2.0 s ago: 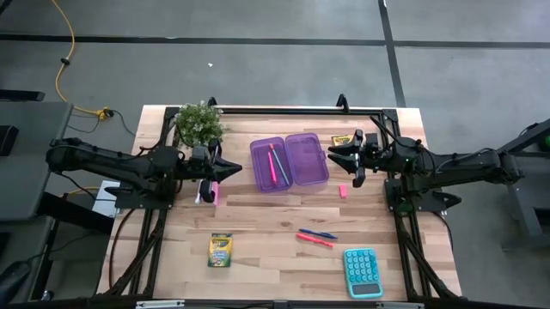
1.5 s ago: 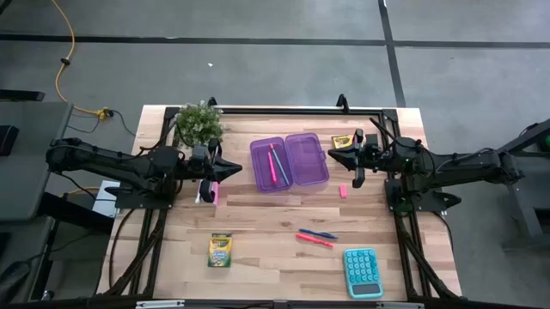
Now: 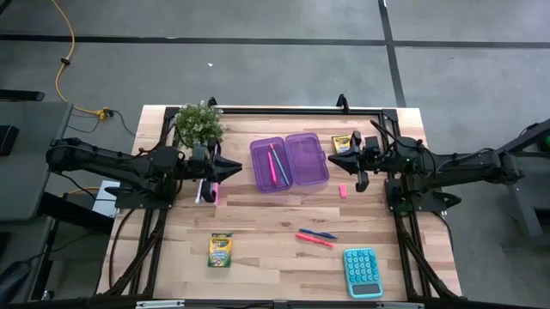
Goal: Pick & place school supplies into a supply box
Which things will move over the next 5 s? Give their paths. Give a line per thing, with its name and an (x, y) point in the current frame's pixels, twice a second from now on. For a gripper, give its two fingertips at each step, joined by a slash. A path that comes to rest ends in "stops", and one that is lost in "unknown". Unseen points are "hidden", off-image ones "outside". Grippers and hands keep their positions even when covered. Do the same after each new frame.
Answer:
robot's left gripper: (242, 166)/(242, 168) (242, 156)/(242, 168) stops
robot's right gripper: (328, 158)/(328, 158) (328, 159)/(328, 159) (328, 159)/(328, 159) (326, 160)/(326, 160) (322, 169)/(322, 169) (321, 218)/(321, 218) (318, 237)/(318, 237) (322, 251)/(323, 241) (320, 246)/(322, 239) (321, 246)/(322, 239) (324, 241)/(324, 240)

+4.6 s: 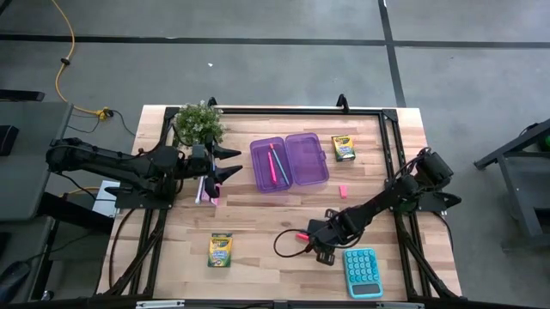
red pen: (315, 239) (315, 239) (315, 238) (308, 199) (299, 170) (295, 171) (292, 180) (284, 187) (279, 193) stops
robot's left gripper: (241, 154)/(242, 166) (241, 153)/(243, 166) (241, 152)/(242, 165) (242, 157)/(242, 169) (242, 155)/(243, 167) (245, 157)/(246, 169) (266, 165)/(266, 178) (280, 180)/(276, 194) (287, 184)/(283, 199) (284, 195)/(280, 202) (283, 197)/(282, 199)
robot's right gripper: (322, 245)/(323, 238) (324, 241)/(324, 240) (322, 243)/(322, 242) (311, 207)/(311, 207) (298, 173)/(298, 173) (299, 168)/(299, 168) (295, 175)/(295, 175) (285, 198)/(285, 198) (281, 202)/(281, 202) stops

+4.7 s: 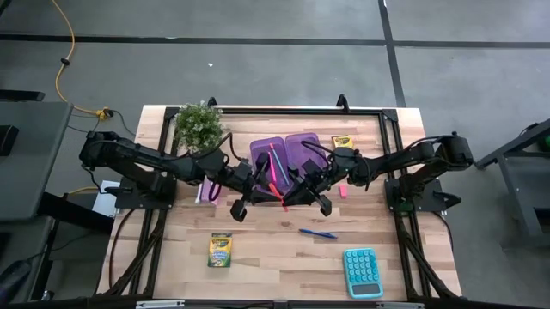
red pen: (278, 197) (274, 190) (263, 174) (255, 166) (261, 156) (270, 151) (270, 160) (267, 161) (264, 162) stops
robot's left gripper: (283, 197)/(281, 200) (284, 190)/(283, 193) (261, 163)/(261, 164) (258, 161)/(258, 162) (263, 148)/(263, 149) (269, 151)/(271, 151) (269, 158)/(271, 158) (267, 157)/(271, 158) (268, 138)/(272, 140) (234, 119)/(234, 119) (227, 129)/(227, 130)
robot's right gripper: (282, 203)/(282, 203) (282, 200)/(279, 197) (295, 172)/(293, 163) (298, 151)/(300, 141) (298, 152)/(300, 141) (298, 152)/(300, 143) (298, 152)/(300, 143) (298, 152)/(300, 143) (298, 149)/(299, 140) (279, 156)/(281, 151) (262, 168)/(262, 168)

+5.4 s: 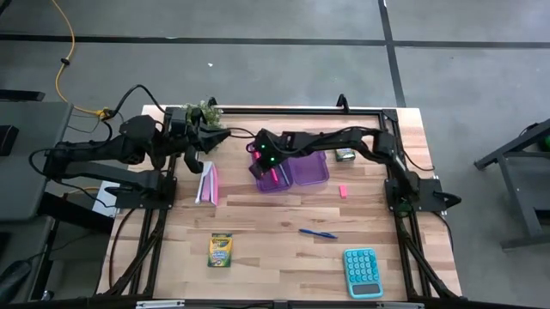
robot's right gripper: (257, 169)/(257, 169) (259, 166)/(259, 166) (258, 165)/(258, 165) (258, 167)/(258, 167) (260, 165)/(260, 165) (267, 161)/(267, 161) (269, 163)/(269, 163) (275, 164)/(275, 164) (273, 166)/(273, 166) (272, 176)/(272, 176) (282, 174)/(282, 174)

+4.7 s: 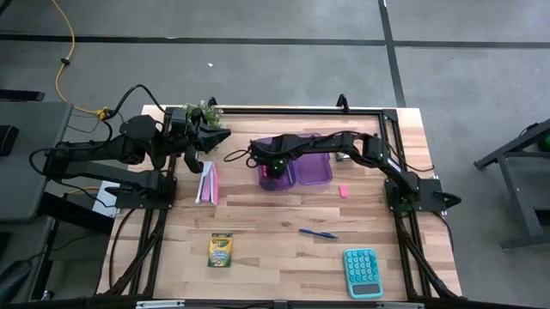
robot's left gripper: (230, 131)/(230, 131) (230, 131)/(230, 131) (231, 132)/(231, 132) (233, 138)/(233, 138) (238, 151)/(238, 151) stops
robot's right gripper: (274, 176)/(274, 176) (282, 173)/(282, 173) (286, 166)/(286, 166) (300, 156)/(300, 156) (305, 157)/(305, 157) (314, 143)/(315, 141) (353, 149)/(363, 148) (349, 147)/(357, 147) (345, 148)/(351, 147) (349, 148)/(349, 148) (353, 138)/(353, 138)

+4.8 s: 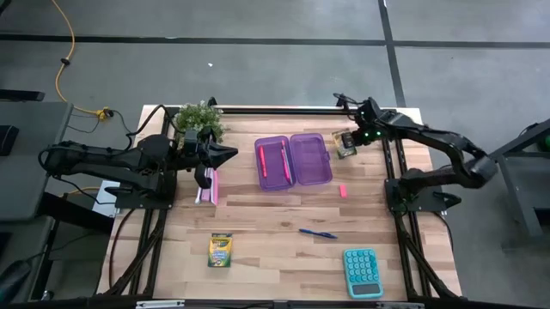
yellow crayon box: (345, 143) (346, 133) (343, 130) (339, 127) (323, 129) (303, 135) (289, 145) (277, 149) (274, 152) stops
robot's right gripper: (351, 143)/(351, 143) (355, 133)/(355, 133) (356, 131)/(356, 131) (350, 125)/(350, 125) (337, 127)/(337, 127) (308, 136)/(308, 136) (303, 141)/(303, 141) (284, 149)/(284, 149) (281, 153)/(281, 153) stops

